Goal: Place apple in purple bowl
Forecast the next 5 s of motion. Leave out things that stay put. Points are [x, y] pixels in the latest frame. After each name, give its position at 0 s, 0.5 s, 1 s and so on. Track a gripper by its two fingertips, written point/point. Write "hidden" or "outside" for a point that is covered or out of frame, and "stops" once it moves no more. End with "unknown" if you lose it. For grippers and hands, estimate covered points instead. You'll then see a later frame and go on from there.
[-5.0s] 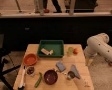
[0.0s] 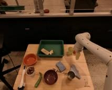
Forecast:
robot's right gripper: [76, 59]/[73, 50] [76, 61]/[73, 52] [76, 63]/[72, 54] [78, 61]/[75, 51] [78, 59]/[76, 50] [78, 57]/[76, 48] [78, 56]/[76, 47] [78, 54]/[76, 45] [77, 54]/[75, 46] [77, 54]/[75, 48] [76, 53]/[75, 51]

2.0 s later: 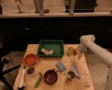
red apple: [76, 51] [76, 51] [76, 51] [76, 51] [76, 51] [75, 51] [75, 51] [74, 53] [72, 55] [71, 57] [69, 58]
robot's right gripper: [78, 59]/[76, 50] [78, 57]/[76, 48] [78, 56]/[76, 47] [78, 54]/[76, 45] [77, 54]/[75, 46] [77, 54]/[75, 48] [76, 53]/[75, 51] [76, 52]/[75, 51] [75, 52]/[75, 52] [74, 53]/[74, 52] [72, 54]/[72, 54]

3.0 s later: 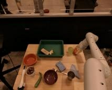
red apple: [75, 51] [74, 53] [72, 55] [71, 57] [69, 58] [68, 60] [66, 62] [64, 64] [63, 65] [61, 67] [60, 69]
robot's right gripper: [76, 53]/[75, 51] [76, 52]/[75, 51] [75, 52]/[75, 52] [74, 53]/[74, 52] [72, 54]/[72, 54] [71, 56]/[70, 55] [69, 57]/[69, 57] [67, 60]/[66, 59] [64, 62]/[63, 62] [61, 66]/[61, 66] [60, 69]/[59, 68]

